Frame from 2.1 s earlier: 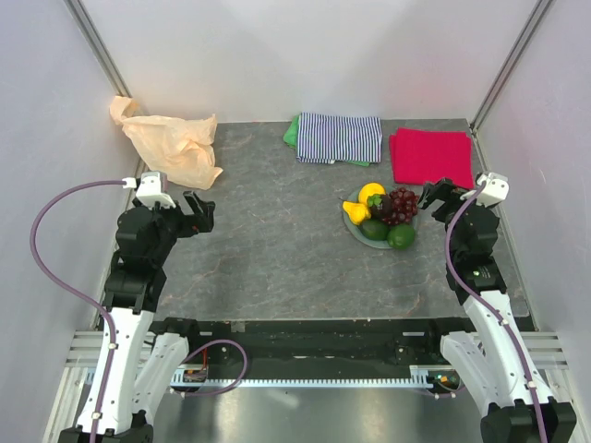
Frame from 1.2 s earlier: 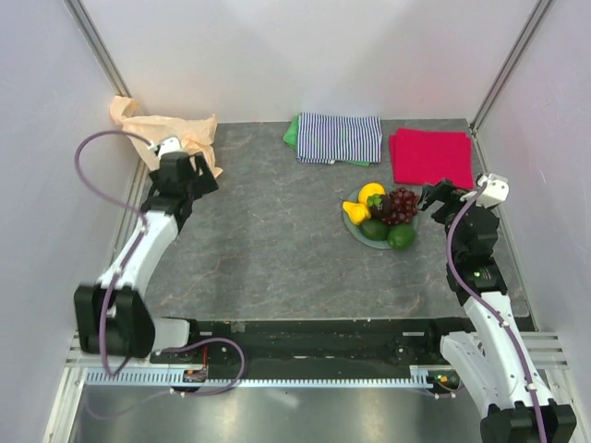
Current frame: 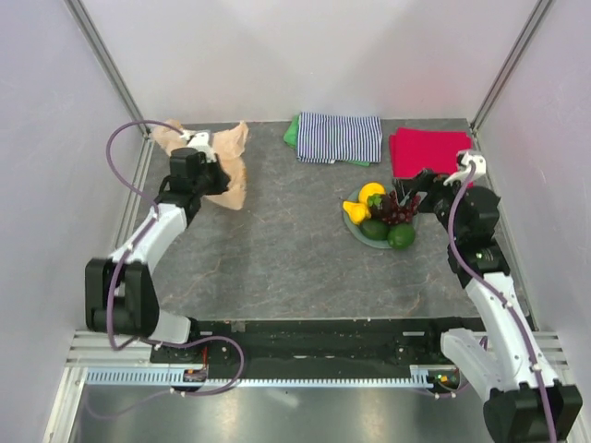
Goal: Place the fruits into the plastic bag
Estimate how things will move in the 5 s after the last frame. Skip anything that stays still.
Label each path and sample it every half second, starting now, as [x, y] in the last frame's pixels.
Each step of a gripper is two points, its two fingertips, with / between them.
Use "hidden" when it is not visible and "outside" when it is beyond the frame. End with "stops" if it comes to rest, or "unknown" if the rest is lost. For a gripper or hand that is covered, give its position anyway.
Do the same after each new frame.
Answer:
peach plastic bag: [209, 161] [268, 189] [268, 193] [271, 191] [276, 183] [278, 178] [277, 189] [275, 193] [273, 198] [271, 202] [270, 210]
robot's left gripper: [229, 177]/[229, 177] [258, 216]/[258, 216] [259, 222]/[259, 222] [260, 225]/[260, 225] [250, 221]/[250, 221] [228, 198]/[230, 198] [200, 187]/[232, 184] [220, 219]/[247, 215] [258, 228]/[277, 225] [258, 228]/[258, 228] [246, 230]/[246, 230]
robot's right gripper: [393, 180]/[420, 181] [319, 198]/[338, 193] [297, 205]/[316, 199] [297, 186]/[305, 183] [350, 141]/[350, 141] [334, 162]/[334, 162] [313, 209]/[313, 209] [296, 226]/[296, 226] [270, 243]/[270, 243] [264, 248]/[284, 235] [316, 203]/[345, 193]

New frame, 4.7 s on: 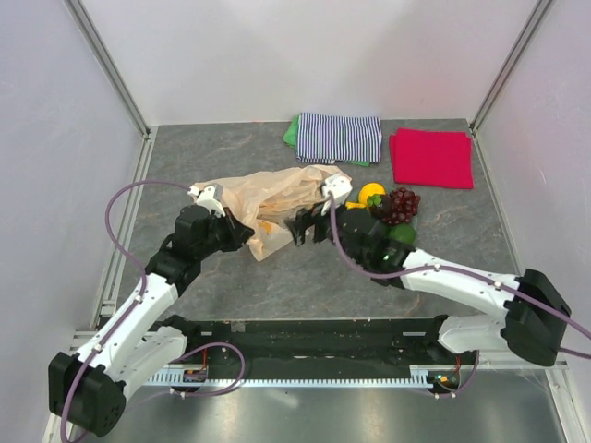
peach plastic bag: [270, 204] [270, 213] [275, 213] [278, 210] [275, 209] [272, 209] [272, 209] [272, 209] [273, 209] [273, 209] [281, 214]
dark purple mangosteen: [380, 206] [380, 206] hidden hidden hidden [380, 206] [380, 206] [380, 206] [339, 221] [293, 238] [274, 216]
robot's left gripper: [253, 230]/[253, 230] [241, 231]/[241, 231] [232, 228]/[232, 228] [233, 202]/[233, 202] [227, 209]/[227, 209] [226, 209]/[226, 209] [226, 210]/[226, 210] [227, 210]/[227, 210] [229, 211]/[229, 211] [235, 212]/[235, 212] [254, 213]/[254, 213]
robot's right gripper: [286, 220]/[313, 205] [321, 210]/[348, 199] [332, 201]/[337, 200] [329, 197]/[359, 185] [357, 203]/[387, 195] [365, 200]/[395, 195] [366, 203]/[395, 199] [368, 203]/[391, 201] [361, 189]/[383, 185] [282, 242]/[296, 228] [262, 216]/[278, 205]

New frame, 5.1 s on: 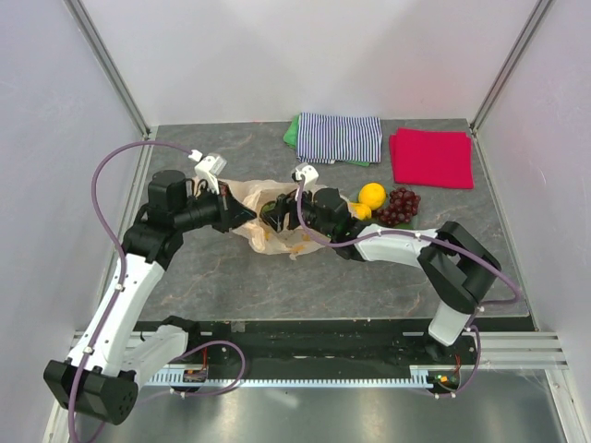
peach plastic bag: [282, 215] [268, 212] [259, 217] [261, 217] [261, 217] [266, 218] stops
dark purple mangosteen: [272, 213] hidden hidden hidden [283, 209] stops
robot's left gripper: [256, 213]/[256, 213] [253, 202]/[253, 202] [250, 190]/[250, 190] [245, 200]/[245, 200] [242, 200]/[242, 200] [237, 204]/[237, 204] stops
robot's right gripper: [262, 214]/[278, 204] [268, 205]/[288, 197] [272, 211]/[296, 201] [266, 220]/[289, 207] [271, 208]/[293, 193] [344, 184]/[373, 183] [390, 204]/[420, 216] [392, 222]/[420, 235] [393, 226]/[420, 239] [394, 225]/[417, 237] [398, 224]/[418, 235]

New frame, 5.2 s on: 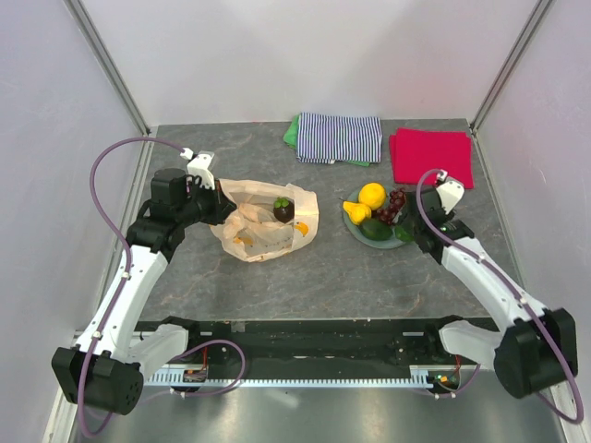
round green lime: [407, 229] [378, 213] [322, 214] [279, 223] [276, 221] stops
robot's right gripper: [404, 216]/[424, 228] [380, 196]/[399, 201] [301, 219]/[310, 205] [266, 224]/[280, 210] [261, 220]/[278, 209] [262, 215]/[280, 206] [259, 218]/[281, 206] [257, 211]/[280, 198] [257, 224]/[272, 205] [340, 179]/[365, 177] [407, 193]/[422, 197]

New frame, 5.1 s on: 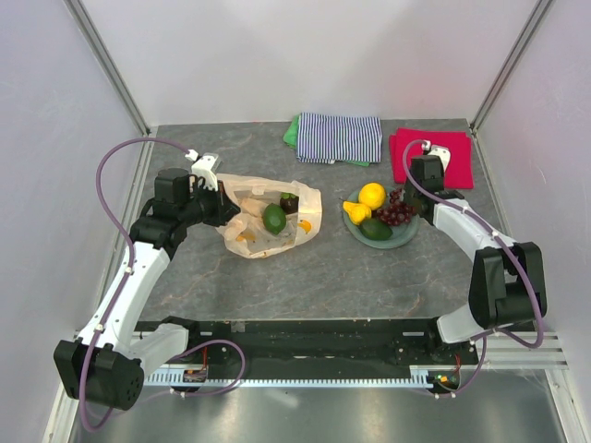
bunch of red grapes: [400, 207] [400, 207] [400, 207] [400, 206] [408, 199] [400, 183] [357, 174] [281, 209] [265, 218] [268, 218] [253, 222]
robot's right gripper: [408, 194]/[422, 198] [404, 191]/[416, 194] [406, 192]/[413, 194] [408, 192]/[410, 193] [420, 181]/[422, 182] [432, 163]/[433, 163] [353, 158]/[354, 158] [277, 196]/[277, 196] [265, 195]/[265, 195] [261, 198]/[261, 198] [240, 197]/[241, 197]

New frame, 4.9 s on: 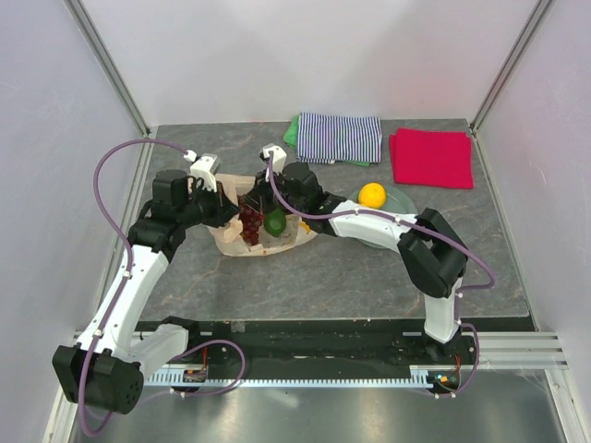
peach plastic bag: [264, 215] [266, 215] [266, 217] [267, 217] [267, 217] [266, 217] [269, 176] [272, 193] stops
round green lime: [274, 221] [281, 226] [282, 227] [282, 227] [282, 227] [282, 227] [273, 189] hidden hidden hidden hidden
bunch of red grapes: [252, 220] [257, 228] [258, 231] [258, 230] [258, 230] [258, 230] hidden hidden hidden hidden hidden
robot's left gripper: [239, 209]/[239, 209] [239, 209]/[239, 209] [239, 209]/[239, 209] [239, 208]/[239, 208] [238, 208]/[238, 208] [238, 208]/[238, 208] [207, 136]/[207, 136] [207, 168]/[223, 164] [207, 170]/[232, 175] [219, 154]/[228, 154] [220, 159]/[220, 159]
robot's right gripper: [242, 199]/[242, 199] [245, 206]/[250, 204] [243, 208]/[259, 199] [279, 193]/[298, 178] [305, 218]/[323, 207] [307, 217]/[307, 217] [312, 128]/[312, 128] [304, 162]/[304, 162] [303, 162]/[303, 162] [303, 165]/[304, 164] [348, 163]/[378, 150]

